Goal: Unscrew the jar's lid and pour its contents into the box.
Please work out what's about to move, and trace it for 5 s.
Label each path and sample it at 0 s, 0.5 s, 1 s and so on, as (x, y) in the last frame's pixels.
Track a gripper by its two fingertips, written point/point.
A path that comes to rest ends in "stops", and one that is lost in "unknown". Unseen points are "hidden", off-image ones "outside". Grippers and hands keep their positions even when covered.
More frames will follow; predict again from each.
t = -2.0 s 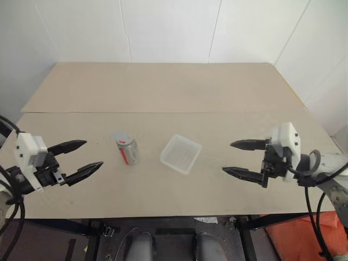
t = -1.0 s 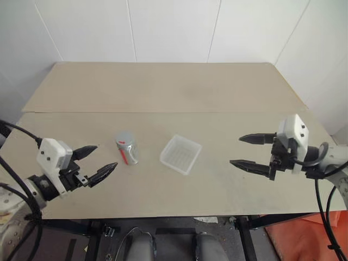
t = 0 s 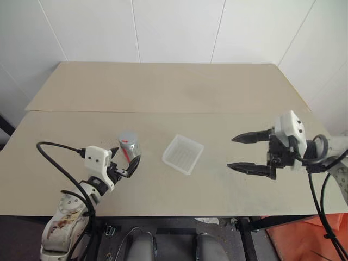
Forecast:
silver jar with red stripe: (130, 150) (131, 149) (131, 149) (133, 146) (141, 125) (157, 128) (157, 131) (158, 134) (159, 138) (143, 127) (152, 130)
gray lid with red mark: (128, 138) (129, 138) (130, 137) (132, 135) (135, 107) (155, 109) (156, 112) (157, 115) (158, 119) (140, 109) (150, 113)
left gripper: (119, 147)/(140, 155) (123, 141)/(146, 148) (124, 139)/(146, 144) (127, 137)/(145, 140) (148, 116)/(155, 127) (166, 120)/(170, 133) (167, 123)/(170, 137) (168, 127)/(171, 141) (170, 130)/(171, 145) (157, 118)/(156, 132) (163, 121)/(164, 134)
right gripper: (231, 140)/(227, 165) (230, 140)/(227, 166) (229, 139)/(225, 165) (226, 137)/(222, 164) (185, 95)/(174, 116) (157, 93)/(141, 112) (151, 98)/(143, 117) (147, 104)/(147, 123) (142, 110)/(151, 129) (169, 94)/(163, 116) (139, 97)/(129, 119)

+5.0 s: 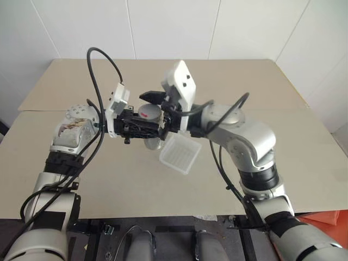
right gripper: (139, 97)/(129, 119) (158, 96)/(146, 116) (177, 95)/(164, 114) (172, 94)/(159, 116) (143, 94)/(131, 117) (158, 93)/(146, 114) (176, 90)/(162, 110) (161, 92)/(148, 113) (147, 94)/(134, 116) (145, 95)/(133, 117) (147, 96)/(135, 119)

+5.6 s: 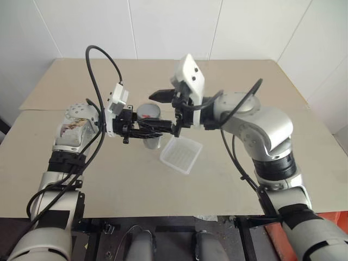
silver jar with red stripe: (151, 129) (151, 129) (151, 129) (150, 129) (149, 129) (149, 130) (149, 130) (148, 130) (148, 131) (158, 126) (177, 118)
gray lid with red mark: (148, 111) (148, 111) (149, 113) (148, 112) (148, 113) (147, 113) (147, 114) (147, 114) (195, 109) (219, 135) (225, 151)
left gripper: (162, 121)/(163, 134) (162, 121)/(163, 134) (163, 122)/(163, 135) (162, 121)/(162, 135) (162, 122)/(162, 135) (161, 123)/(162, 136) (161, 123)/(162, 136) (161, 123)/(162, 136) (161, 125)/(161, 139) (170, 121)/(172, 131) (187, 115)/(190, 121)
right gripper: (148, 98)/(137, 121) (145, 97)/(132, 120) (139, 105)/(136, 109) (145, 90)/(134, 108) (145, 93)/(133, 114) (143, 97)/(130, 120) (143, 102)/(131, 122) (142, 104)/(133, 121) (194, 100)/(183, 112) (214, 123)/(204, 135) (213, 132)/(202, 146)

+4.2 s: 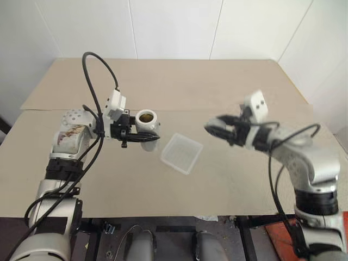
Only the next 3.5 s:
silver jar with red stripe: (147, 130) (166, 123) (184, 115) (184, 120) (170, 105) (144, 117) (144, 128) (142, 128)
gray lid with red mark: (215, 125) (221, 141) (227, 157) (229, 161) (228, 160) (226, 159) stops
small brown pellet: hidden hidden hidden (179, 154) (191, 164) stops
small brown pellet: hidden hidden hidden (179, 147) (172, 156) (169, 156) stops
left gripper: (160, 124)/(160, 138) (177, 119)/(179, 127) (193, 113)/(197, 117) (192, 120)/(197, 123) (174, 108)/(182, 97) (138, 109)/(154, 114) (138, 120)/(156, 124) (120, 130)/(136, 143)
right gripper: (215, 117)/(204, 128) (214, 127)/(203, 139) (212, 136)/(202, 151) (212, 134)/(201, 148) (211, 138)/(200, 152) (209, 135)/(197, 150) (209, 134)/(197, 149) (213, 137)/(201, 153)

